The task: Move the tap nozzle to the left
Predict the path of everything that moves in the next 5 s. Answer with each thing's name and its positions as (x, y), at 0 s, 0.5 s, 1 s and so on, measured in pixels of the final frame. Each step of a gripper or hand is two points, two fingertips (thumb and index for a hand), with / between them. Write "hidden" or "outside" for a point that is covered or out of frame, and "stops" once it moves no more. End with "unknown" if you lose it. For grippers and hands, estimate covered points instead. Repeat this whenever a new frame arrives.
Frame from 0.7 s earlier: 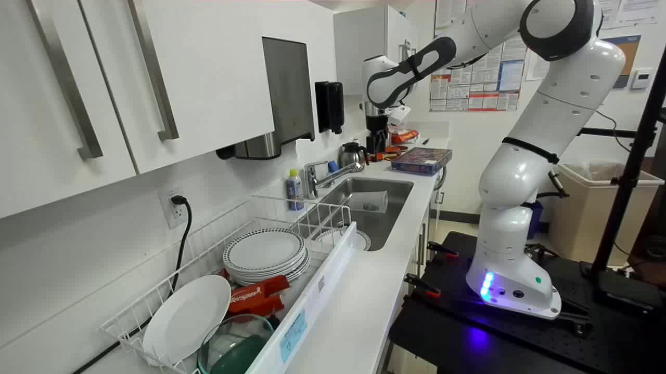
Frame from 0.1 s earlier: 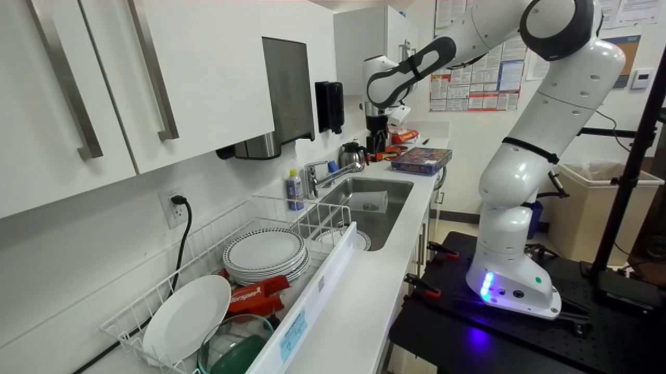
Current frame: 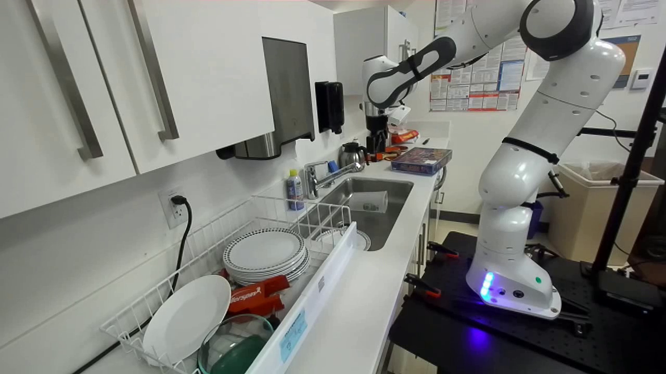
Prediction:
human hand: outside outside outside outside outside outside (656, 176)/(648, 186) (650, 180)/(638, 191) (654, 186)/(642, 196) (658, 191)/(648, 200) (662, 191)/(655, 199)
gripper: (381, 152)/(374, 161) (381, 152)/(374, 161) (381, 152)/(374, 161) (375, 144)/(362, 152) (372, 146)/(358, 152) (374, 148)/(357, 153) (372, 153)/(355, 156) (361, 155)/(347, 156) (354, 159)/(350, 159) (352, 164)/(352, 164) (351, 166)/(351, 166)

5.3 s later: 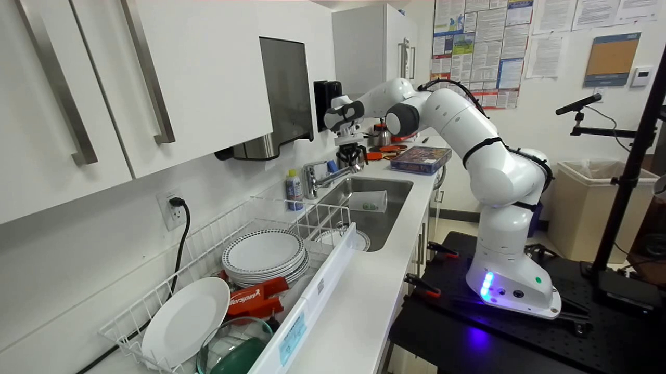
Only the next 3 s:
chrome tap nozzle: (338, 175) (336, 177) (333, 179) (329, 180) (326, 182) stops
gripper: (351, 168)/(351, 168) (350, 171)/(350, 171) (349, 174)/(349, 174) (346, 178)/(346, 178) (340, 182)/(340, 182) (337, 187)/(337, 187) (351, 178)/(350, 178)

